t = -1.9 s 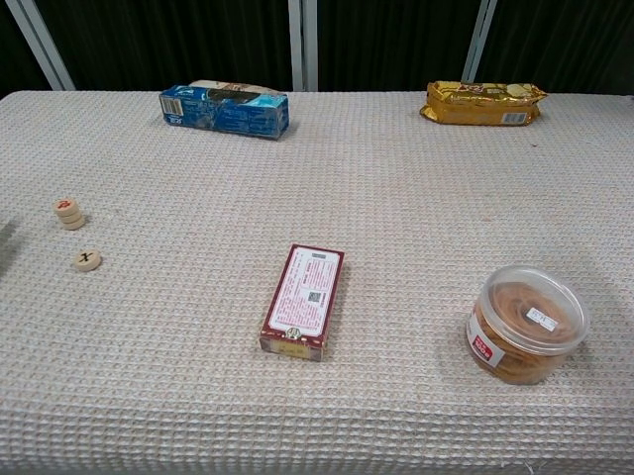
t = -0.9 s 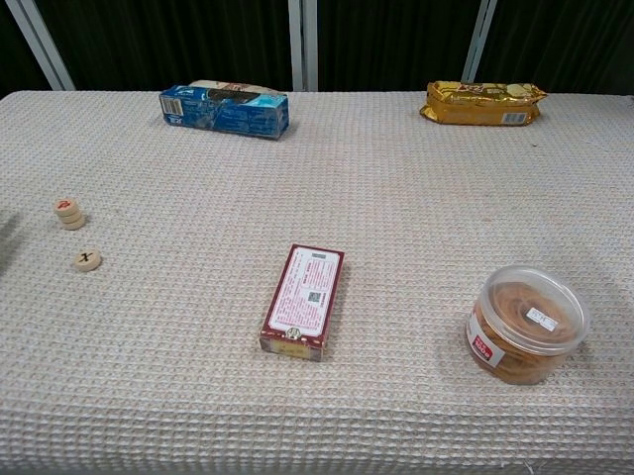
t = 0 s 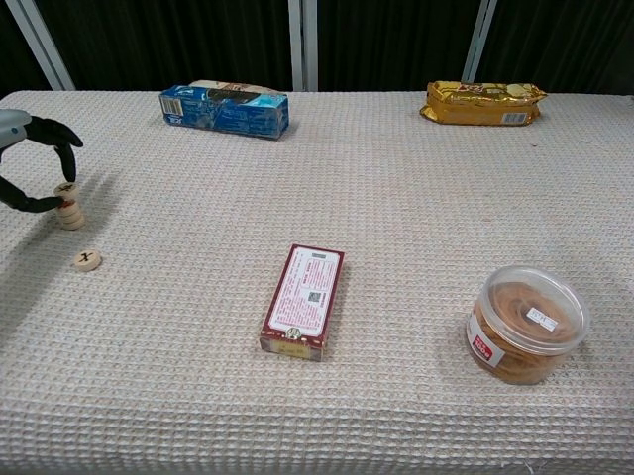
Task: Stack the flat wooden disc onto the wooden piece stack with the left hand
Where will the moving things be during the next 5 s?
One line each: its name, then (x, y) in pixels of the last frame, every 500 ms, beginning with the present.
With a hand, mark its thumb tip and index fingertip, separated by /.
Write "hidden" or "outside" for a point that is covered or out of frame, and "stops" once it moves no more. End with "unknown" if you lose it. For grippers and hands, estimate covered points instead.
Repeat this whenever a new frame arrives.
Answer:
flat wooden disc with black character: (66, 192) (64, 196) (64, 198) (64, 199) (64, 199) (64, 199) (62, 200) stops
left robot hand: (62, 201)/(71, 180) (58, 206)/(68, 186) (57, 207)/(69, 188) (60, 200)/(77, 185) (69, 183)/(88, 181) (74, 190)/(86, 193) (72, 198)/(83, 202) (69, 202)/(81, 204) (63, 197)/(74, 197) stops

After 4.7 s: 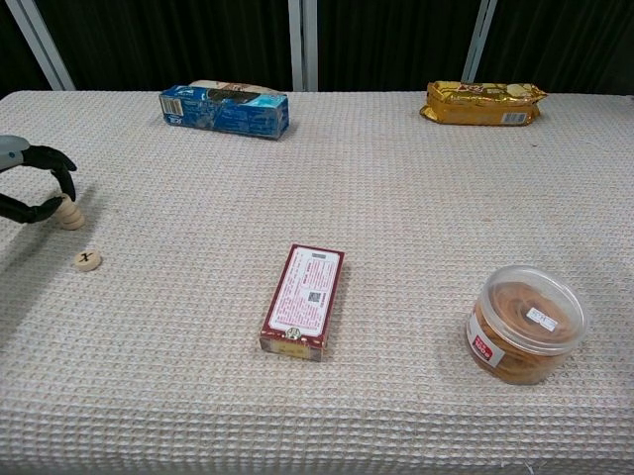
flat wooden disc with black character: (87, 260) (87, 260) (87, 260) (87, 260) (87, 260) (89, 258) (68, 198) (51, 193) (51, 194) (55, 196) (56, 197)
left robot hand: (61, 199)/(72, 200) (61, 194)/(75, 193) (69, 241)/(89, 225) (77, 269)/(99, 245) (81, 267)/(99, 248) (83, 266)/(99, 247) (63, 207)/(79, 187) (46, 200)/(57, 182) (46, 201)/(57, 183) (49, 202)/(62, 184) (44, 193)/(64, 167)

